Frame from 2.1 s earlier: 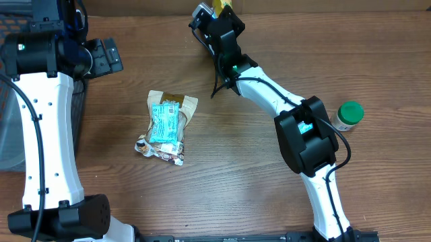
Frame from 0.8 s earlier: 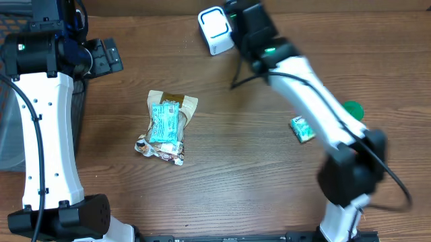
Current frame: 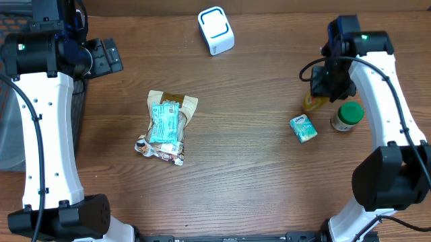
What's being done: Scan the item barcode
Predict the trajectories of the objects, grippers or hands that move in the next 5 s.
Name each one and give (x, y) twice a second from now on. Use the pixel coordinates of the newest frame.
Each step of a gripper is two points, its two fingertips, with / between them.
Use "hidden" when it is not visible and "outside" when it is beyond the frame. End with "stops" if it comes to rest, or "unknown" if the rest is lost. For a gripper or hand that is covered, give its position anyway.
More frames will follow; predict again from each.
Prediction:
robot's right gripper: (314, 95)/(325, 96) (314, 99)/(324, 101) (304, 98)/(336, 101) (309, 94)/(331, 99) (312, 93)/(324, 96) (307, 93)/(336, 98) (295, 64)/(329, 72) (229, 92)/(251, 94) (177, 123)/(190, 122) (161, 125)/(173, 124) (165, 129)/(177, 128)

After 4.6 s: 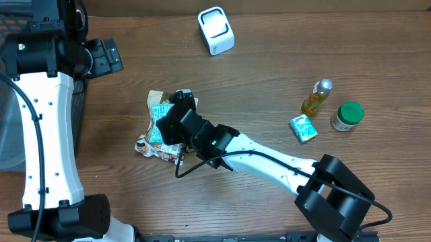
flat teal packet: (164, 123) (163, 123) (168, 127) (178, 135) (194, 141) (209, 139) (218, 138) stops
robot's left gripper: (74, 74)/(114, 61) (74, 74)/(114, 61) (74, 74)/(114, 61) (74, 74)/(114, 61) (74, 74)/(114, 61) (74, 74)/(114, 61) (74, 74)/(114, 61) (76, 56)/(115, 42) (164, 89)/(195, 85) (210, 115)/(210, 115) (212, 128)/(212, 128)
robot's right gripper: (161, 122)/(173, 121) (166, 131)/(177, 130) (169, 134)/(175, 134) (172, 130)/(172, 130) (204, 145)/(205, 144) (229, 137)/(231, 136) (227, 146)/(246, 141) (218, 141)/(243, 143) (228, 127)/(254, 138) (236, 136)/(250, 141) (238, 137)/(238, 137)

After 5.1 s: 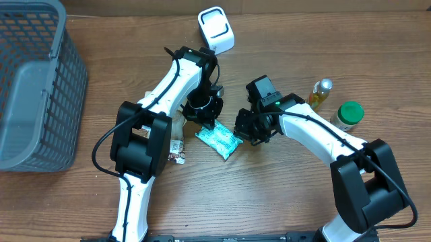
robot's left gripper: (211, 128)/(211, 128) (205, 134)/(205, 134) (204, 134)/(204, 134) (205, 127)/(205, 127) (210, 121)/(210, 121) (212, 123)/(212, 123) (200, 120)/(200, 120) (204, 134)/(205, 134) (203, 131)/(203, 131) (204, 122)/(205, 122) (208, 134)/(208, 134)
robot's right gripper: (236, 134)/(236, 134) (235, 135)/(235, 135) (242, 138)/(242, 138) (223, 131)/(223, 131) (220, 153)/(220, 153) (226, 159)/(226, 159) (218, 152)/(218, 152) (235, 144)/(235, 144) (234, 146)/(234, 146) (241, 130)/(251, 134) (243, 134)/(254, 137)

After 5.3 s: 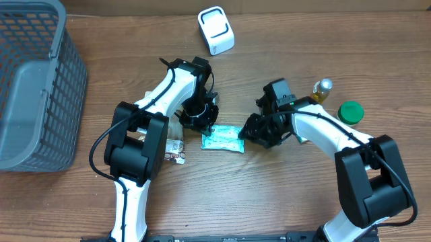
flat teal packet: (223, 138) (223, 138) (221, 137) (220, 136) (218, 136) (218, 135) (223, 127) (231, 99) (232, 38) (230, 3) (226, 13)
robot's left gripper: (208, 134)/(208, 134) (208, 134)/(208, 134) (207, 134)/(208, 134) (206, 133)/(206, 133) (199, 105)/(199, 105) (157, 95)/(186, 91) stops
robot's right gripper: (241, 137)/(251, 141) (232, 137)/(240, 141) (229, 132)/(236, 136) (228, 136)/(230, 137) (227, 137)/(228, 137) (227, 137)/(227, 137) (227, 138)/(227, 138) (240, 95)/(240, 95) (252, 23)/(252, 23) (241, 5)/(241, 5) (230, 13)/(230, 13)

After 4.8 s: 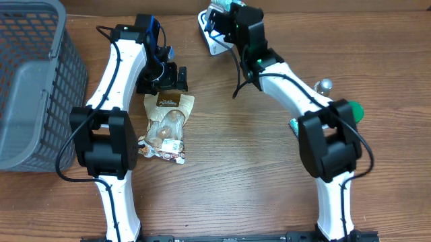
flat teal packet: (228, 8) (224, 22) (224, 26) (222, 28) (220, 29) hidden (246, 128) (246, 137) (246, 139) (246, 139) (255, 139)
robot's right gripper: (234, 7)/(234, 7) (226, 19)/(226, 19) (227, 26)/(227, 26) (223, 32)/(223, 32) (223, 30)/(223, 30) (248, 54)/(248, 54) (246, 116)/(248, 115) (244, 115)/(253, 112) (246, 154)/(246, 154) (234, 152)/(235, 152) (237, 139)/(239, 139)

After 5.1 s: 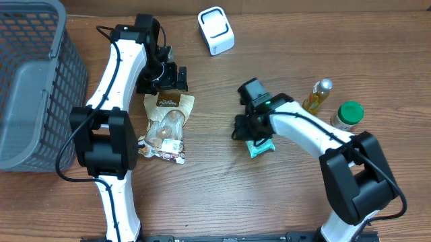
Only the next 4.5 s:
flat teal packet: (257, 139) (271, 139) (275, 134) stops
robot's left gripper: (157, 93)/(186, 89) (157, 93)/(186, 89) (157, 93)/(186, 89) (157, 93)/(186, 89) (157, 93)/(186, 89) (157, 93)/(186, 89) (157, 93)/(186, 89) (157, 93)/(186, 89) (169, 88)/(172, 87) (135, 93)/(135, 93)
robot's right gripper: (242, 136)/(243, 136) (255, 130)/(259, 130) (263, 146)/(271, 147) (232, 127)/(244, 129) (218, 114)/(241, 118) (220, 113)/(244, 117) (220, 112)/(244, 116) (219, 107)/(242, 110) (222, 110)/(248, 113) (221, 110)/(246, 112)

